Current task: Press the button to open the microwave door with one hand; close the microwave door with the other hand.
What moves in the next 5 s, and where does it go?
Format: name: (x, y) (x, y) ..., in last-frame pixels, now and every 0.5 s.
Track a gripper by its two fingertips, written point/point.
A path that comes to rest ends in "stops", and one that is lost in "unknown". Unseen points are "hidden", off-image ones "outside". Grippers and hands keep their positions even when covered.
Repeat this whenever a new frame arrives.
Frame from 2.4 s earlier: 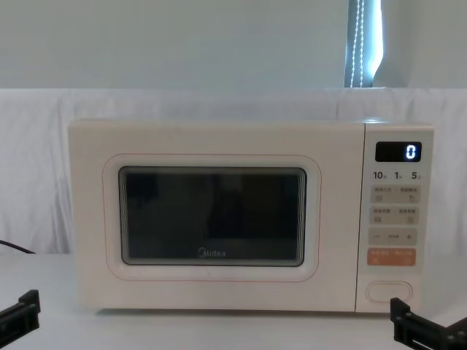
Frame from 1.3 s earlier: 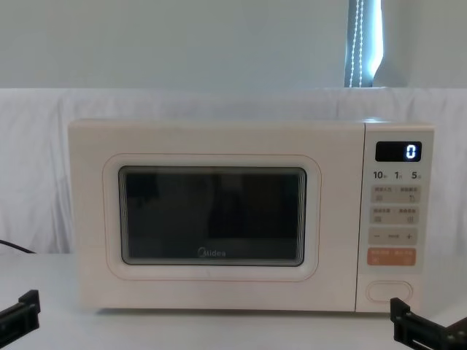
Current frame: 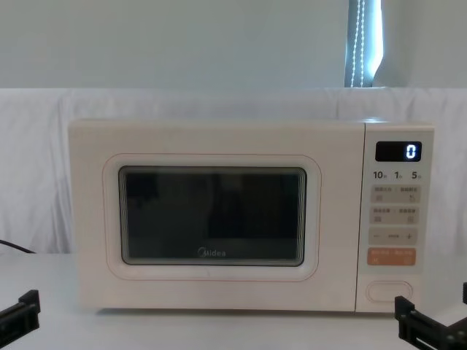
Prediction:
right gripper: (400, 302)/(466, 289) (419, 300)/(453, 293) (434, 298)/(445, 296) (436, 294)/(444, 293) (435, 286)/(442, 285) (432, 280)/(439, 279) (414, 281)/(421, 281) (403, 287)/(410, 286) (388, 288)/(395, 288) stops

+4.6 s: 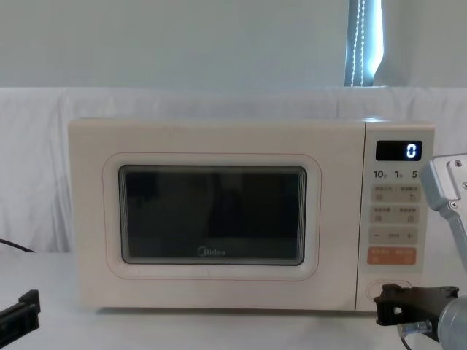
white microwave door with window: (217, 215) (217, 215) (217, 215) (217, 215) (217, 215) (217, 217) (219, 225) (198, 235) (145, 242) (118, 244) (116, 244)
right gripper: (387, 289)/(394, 289) (387, 289)/(394, 288) (388, 289)/(395, 289) (389, 290)/(397, 289) (388, 290)/(395, 289) (385, 289)/(392, 288) (378, 287)/(386, 287) (378, 286)/(385, 285) (384, 285)/(392, 285) (407, 282)/(414, 281) (438, 276)/(445, 275)

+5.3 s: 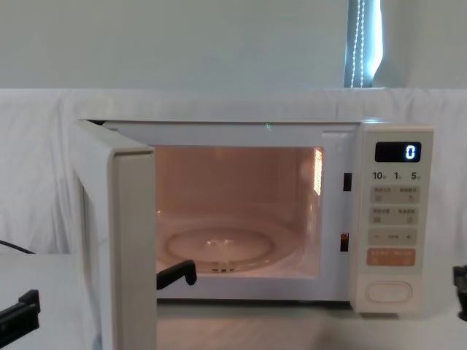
left gripper: (34, 296)/(0, 292) (34, 296)/(0, 292) (34, 296)/(0, 292) (34, 296)/(0, 292) (34, 296)/(0, 292) (34, 296)/(0, 292) (34, 296)/(0, 292) (34, 296)/(0, 292) (33, 296)/(0, 292) (30, 296)/(0, 292) (18, 295)/(0, 292)
right gripper: (457, 273)/(464, 272) outside (466, 289)/(466, 289) stops

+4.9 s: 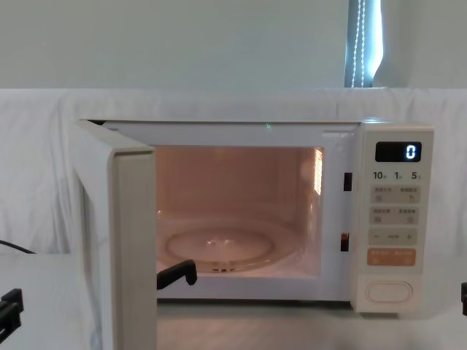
white microwave door with window: (115, 244) (115, 244) (115, 244) (115, 244) (115, 244) (115, 244) (130, 243) (161, 242) (195, 238) (214, 233) (219, 229)
left gripper: (18, 295)/(0, 292) outside outside outside outside (59, 169)/(4, 174) (86, 166)/(30, 172) (126, 159)/(72, 166) (164, 152)/(113, 158) (197, 146)/(148, 151) (211, 139)/(167, 143)

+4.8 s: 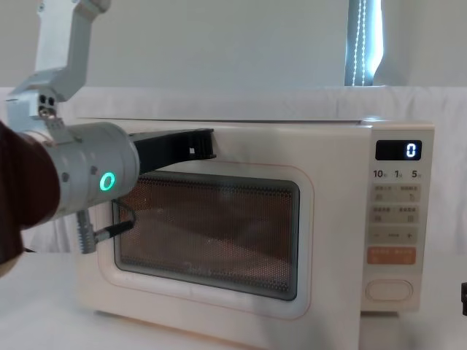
white microwave door with window: (219, 230) (220, 227) (220, 224) (219, 221) (219, 219) (219, 218) (218, 218) stops
left gripper: (209, 139)/(163, 143) (214, 138)/(171, 142) (216, 141)/(175, 144) (218, 144)/(179, 147) (220, 148)/(182, 149) (222, 148)/(184, 149) (223, 149)/(185, 149) (220, 148)/(183, 149) (216, 141)/(182, 143) (199, 129)/(169, 130) (155, 134)/(118, 132)

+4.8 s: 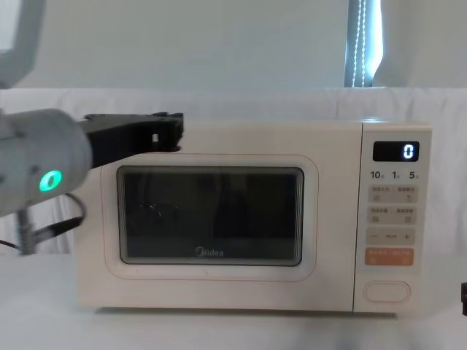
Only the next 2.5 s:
left gripper: (180, 124)/(151, 125) (117, 149)/(69, 144) (60, 188)/(1, 200) (27, 231)/(1, 238) (1, 266)/(0, 268) (2, 263)/(0, 266)

